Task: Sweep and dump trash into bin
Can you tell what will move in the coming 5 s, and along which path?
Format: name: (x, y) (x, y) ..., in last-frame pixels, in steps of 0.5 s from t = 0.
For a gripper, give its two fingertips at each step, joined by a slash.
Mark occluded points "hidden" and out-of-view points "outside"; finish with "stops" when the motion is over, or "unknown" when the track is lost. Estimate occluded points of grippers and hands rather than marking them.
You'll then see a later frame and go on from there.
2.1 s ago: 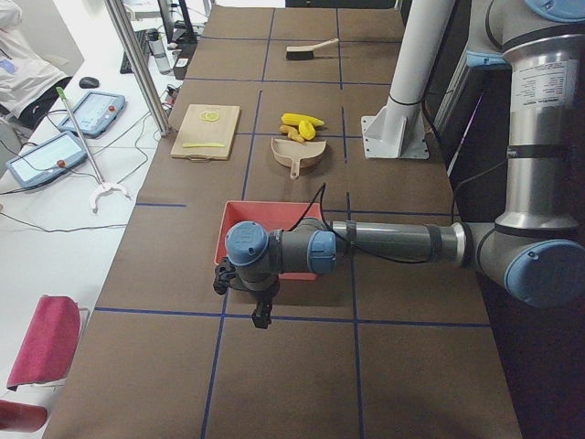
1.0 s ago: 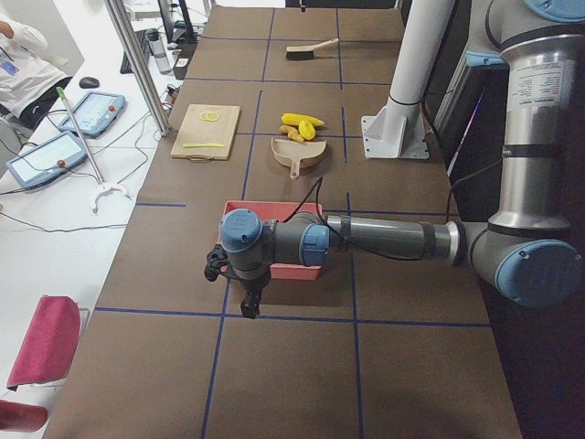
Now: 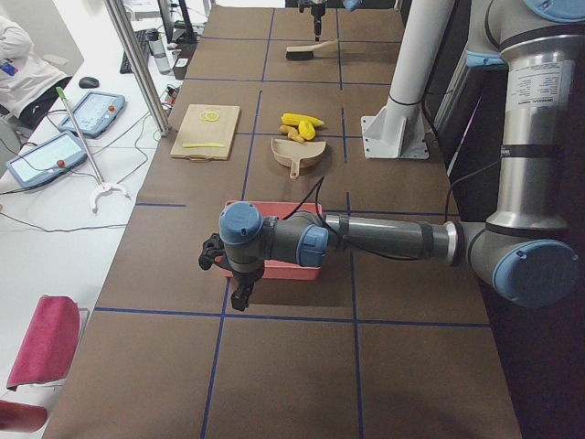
robot's left gripper: (246, 305)/(259, 275) (246, 304)/(259, 274) (247, 305)/(260, 275) (246, 304)/(259, 275) (231, 280)/(251, 254) (231, 206)/(256, 193) (261, 164)/(285, 156) (284, 151)/(307, 146) (284, 153)/(307, 153) (284, 162)/(306, 161) (288, 165)/(310, 165)
robot's right gripper: (318, 40)/(317, 32) (321, 49)/(320, 41) (323, 53)/(322, 48) (323, 53)/(323, 51) (319, 53)/(318, 51) (315, 55)/(315, 53) stops

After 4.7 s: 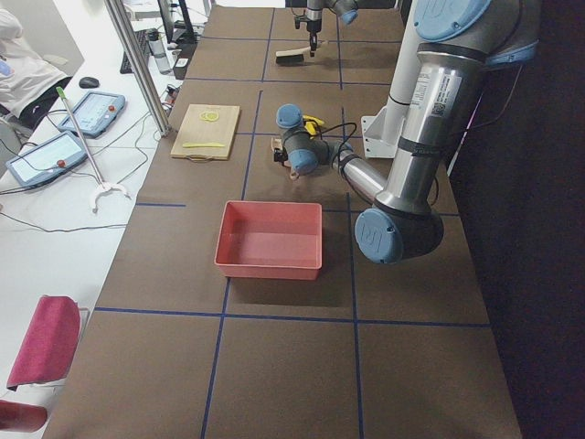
hand brush with black bristles: (296, 55) (296, 55) (296, 55) (296, 55) (296, 55) (296, 55) (296, 57) (297, 64) (298, 71) (300, 80) (303, 90)
yellow corn cob: (302, 120) (302, 120) (302, 118) (303, 116) (303, 108) stops
robot's left gripper: (285, 164)/(307, 163) (289, 165)/(311, 165) (288, 162)/(307, 161) (289, 165)/(298, 165) (289, 165)/(296, 164) (287, 165)/(294, 165) (289, 162)/(297, 162) (294, 161)/(302, 161) stops
robot's right gripper: (313, 56)/(313, 54) (313, 56)/(313, 54) (313, 56)/(313, 54) (313, 56)/(313, 54) (313, 56)/(313, 54) (314, 56)/(313, 54) (314, 57)/(313, 55) (315, 62)/(315, 60) (317, 72)/(317, 70) (319, 84)/(319, 82) (321, 95)/(321, 92)

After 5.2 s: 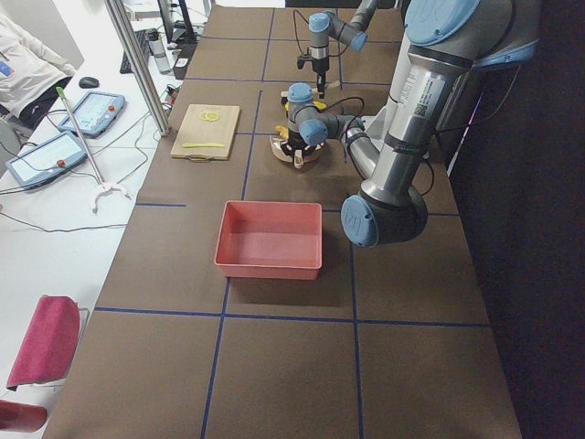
hand brush with black bristles: (303, 93) (303, 105) (301, 111) (299, 116) (298, 121) (297, 125) (296, 129) (297, 130) (297, 129) (296, 122) (295, 112)
yellow corn cob: (303, 103) hidden hidden (300, 128) hidden hidden hidden hidden hidden hidden hidden
tan ginger root: (288, 133) (288, 133) (286, 134) (285, 136) (284, 138) (284, 140) stops
robot's right gripper: (322, 98)/(322, 96) (323, 108)/(324, 106) (322, 115)/(323, 112) (319, 121)/(320, 118) (317, 125)/(318, 123) (315, 130)/(316, 127) (317, 133)/(318, 130) (319, 135)/(320, 132) (319, 135)/(320, 132) (323, 125)/(323, 123) (315, 113)/(315, 112)

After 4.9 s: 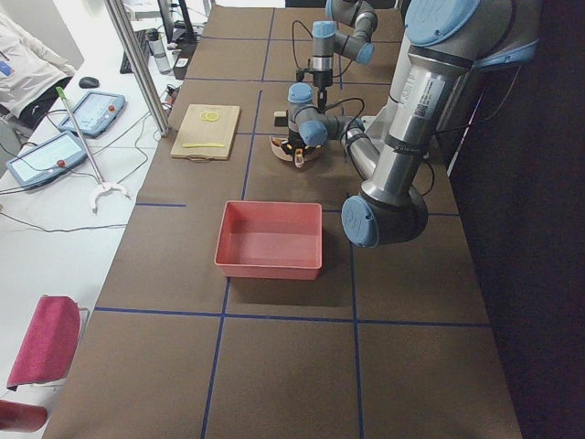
hand brush with black bristles: (296, 116) (290, 98) (289, 93) (289, 89) (288, 86) stops
beige dustpan: (296, 149) (294, 146) (289, 142) (283, 138) (272, 141) (254, 156) (240, 183) (224, 214) (230, 234) (235, 250) (242, 260)
yellow corn cob: hidden hidden hidden hidden (276, 134) (259, 149) (243, 174) (226, 201) (241, 219) (254, 232) (264, 235)
tan ginger root: (286, 145) (283, 142) (278, 139) (272, 135) (261, 138) (243, 154) (227, 179) (210, 205) (213, 223) (220, 237) (235, 245)
small yellow vegetable piece: (299, 149) (296, 147) (290, 142) (283, 137) (272, 139) (257, 154) (241, 181) (223, 211) (241, 231) (257, 246) (267, 250)
robot's left gripper: (295, 159)/(303, 159) (294, 157)/(302, 156) (295, 152)/(302, 151) (290, 148)/(298, 146) (278, 156)/(286, 153) (270, 174)/(278, 171) (252, 199)/(262, 197) (238, 233)/(248, 231) (232, 252)/(243, 251) (226, 270)/(238, 272) (224, 273)/(236, 277)
robot's right gripper: (318, 117)/(318, 115) (312, 102)/(312, 99) (311, 93)/(311, 90) (311, 89)/(311, 86) stops

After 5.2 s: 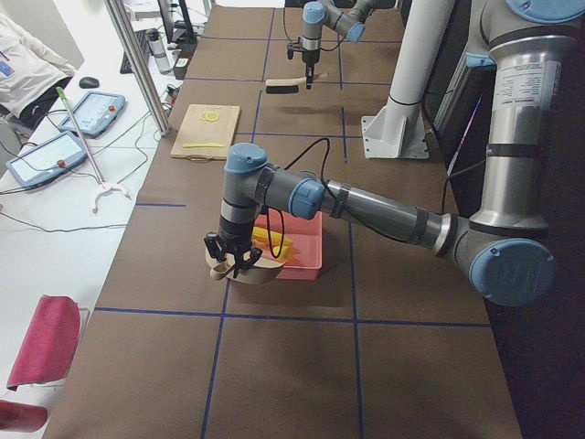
beige dustpan: (244, 262) (244, 246) (245, 230) (255, 205) (268, 178) (280, 151) (289, 143) (296, 145) (302, 146) stops
yellow corn cob: (267, 236) (269, 231) (271, 225) stops
tan ginger root: (239, 248) (246, 247) stops
robot's left gripper: (224, 273)/(236, 277) (222, 268)/(233, 272) (232, 249)/(243, 252) (237, 217)/(248, 216) (251, 182)/(261, 181) (278, 158)/(287, 156) (293, 152)/(301, 152) (297, 152)/(305, 152) (299, 156)/(306, 156) (298, 158)/(306, 157) (291, 156)/(309, 156)

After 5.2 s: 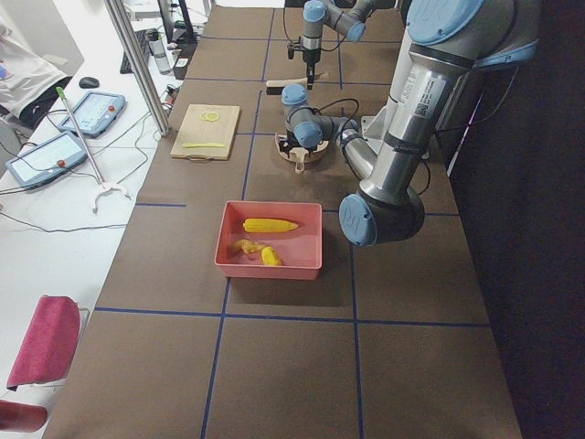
hand brush with black bristles: (289, 85) (288, 82) (286, 76) (281, 67) (278, 57) (280, 36) (290, 28) (293, 31) (295, 35) (298, 41) (300, 46)
robot's left gripper: (285, 154)/(307, 153) (261, 158)/(285, 156) (240, 181)/(265, 175) (233, 233)/(252, 213) (246, 285)/(260, 259) (275, 315)/(283, 283) (282, 323)/(289, 290) stops
robot's right gripper: (310, 89)/(310, 86) (309, 86)/(309, 83) (305, 80)/(305, 77) (301, 70)/(300, 68) (298, 57)/(297, 54) (299, 36)/(299, 34) (310, 27)/(310, 24) (311, 29)/(311, 27) (314, 41)/(314, 39) (317, 46)/(317, 44) (317, 47)/(317, 45)

